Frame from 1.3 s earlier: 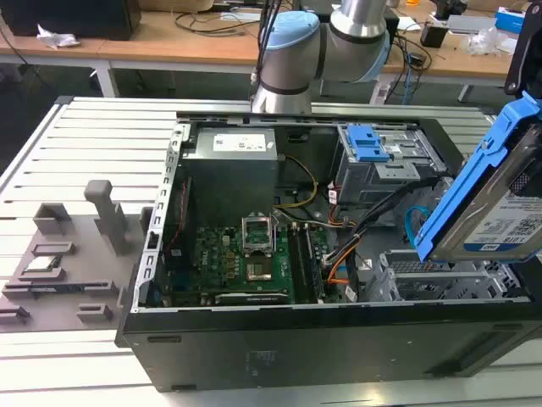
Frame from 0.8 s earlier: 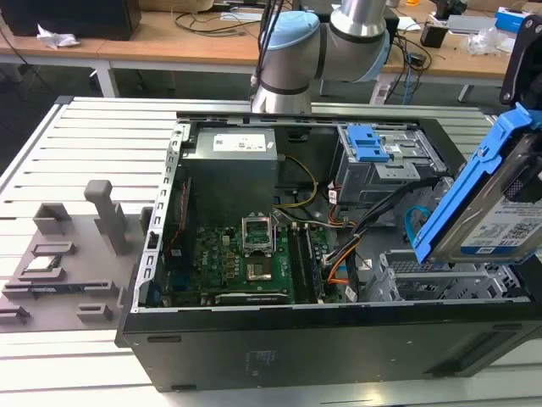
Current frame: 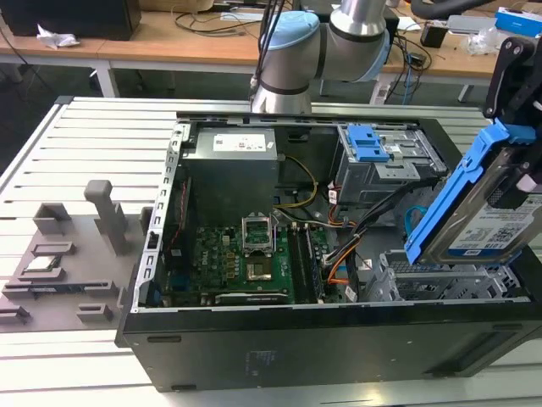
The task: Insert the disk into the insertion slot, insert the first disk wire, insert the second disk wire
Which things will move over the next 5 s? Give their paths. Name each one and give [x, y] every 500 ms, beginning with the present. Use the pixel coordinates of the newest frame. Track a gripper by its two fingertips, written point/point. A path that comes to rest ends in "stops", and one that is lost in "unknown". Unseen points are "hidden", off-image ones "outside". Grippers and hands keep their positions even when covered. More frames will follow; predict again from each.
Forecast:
hard disk in blue caddy: [503, 198] [493, 204] [483, 210] [473, 215] [467, 223] [462, 230] [459, 234] [455, 239] [452, 242] [426, 276] [420, 285]
black two-finger gripper: [503, 205]/[496, 192] [492, 210]/[486, 198] [482, 215]/[476, 203] [471, 220]/[466, 208] [465, 228]/[459, 216] [458, 236]/[453, 224] [455, 241]/[449, 229] [451, 246]/[446, 234] [448, 250]/[443, 237] [449, 253]/[436, 228] [446, 248]/[437, 231]

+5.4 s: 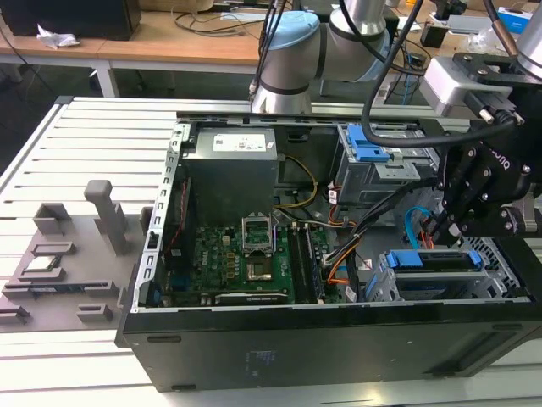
black two-finger gripper: [443, 243]/[439, 236] [443, 243]/[439, 236] [443, 243]/[439, 236] [446, 242]/[442, 236] [459, 240]/[454, 233] [456, 227]/[451, 220] [452, 215]/[447, 207] [455, 220]/[445, 203] [453, 222]/[444, 206] [449, 225]/[441, 211] [448, 225]/[443, 215]

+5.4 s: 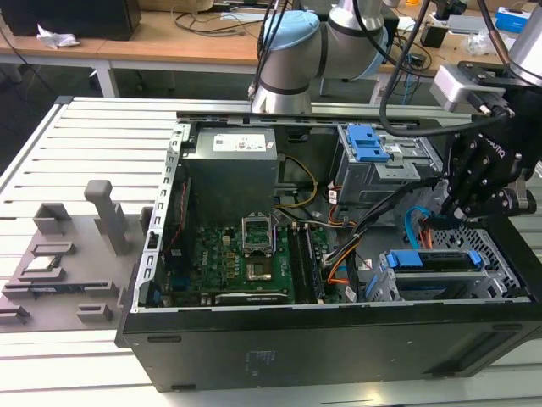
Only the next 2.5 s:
black two-finger gripper: [448, 226]/[444, 218] [453, 241]/[449, 233] [457, 254]/[452, 247] stops

